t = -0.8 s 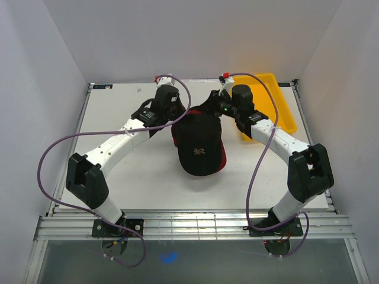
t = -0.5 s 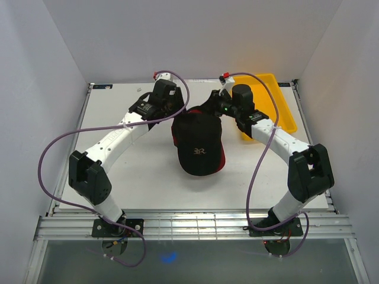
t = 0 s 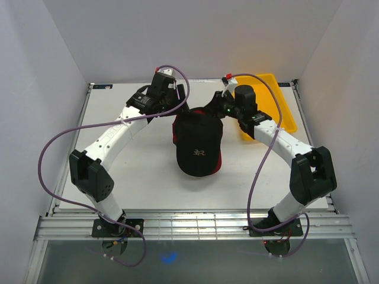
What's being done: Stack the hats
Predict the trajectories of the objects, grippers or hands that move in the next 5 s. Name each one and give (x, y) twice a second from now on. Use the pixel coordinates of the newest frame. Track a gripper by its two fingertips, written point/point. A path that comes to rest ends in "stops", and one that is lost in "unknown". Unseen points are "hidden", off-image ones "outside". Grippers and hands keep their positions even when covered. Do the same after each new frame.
robot's left gripper: (173, 111)/(187, 109) (171, 110)/(187, 107) (171, 109)/(188, 106) (171, 115)/(187, 113) (171, 116)/(187, 114) (171, 115)/(187, 113) (170, 114)/(186, 111) (170, 114)/(186, 111) (169, 113)/(186, 111) (161, 111)/(179, 110) (154, 115)/(172, 114)
robot's right gripper: (203, 110)/(204, 110) (206, 112)/(211, 111) (208, 113)/(216, 112) (205, 112)/(214, 112) (205, 106)/(215, 106) (205, 106)/(215, 106) (206, 106)/(216, 105) (207, 109)/(217, 108) (212, 112)/(224, 111) (225, 118)/(240, 117) (238, 125)/(255, 125)

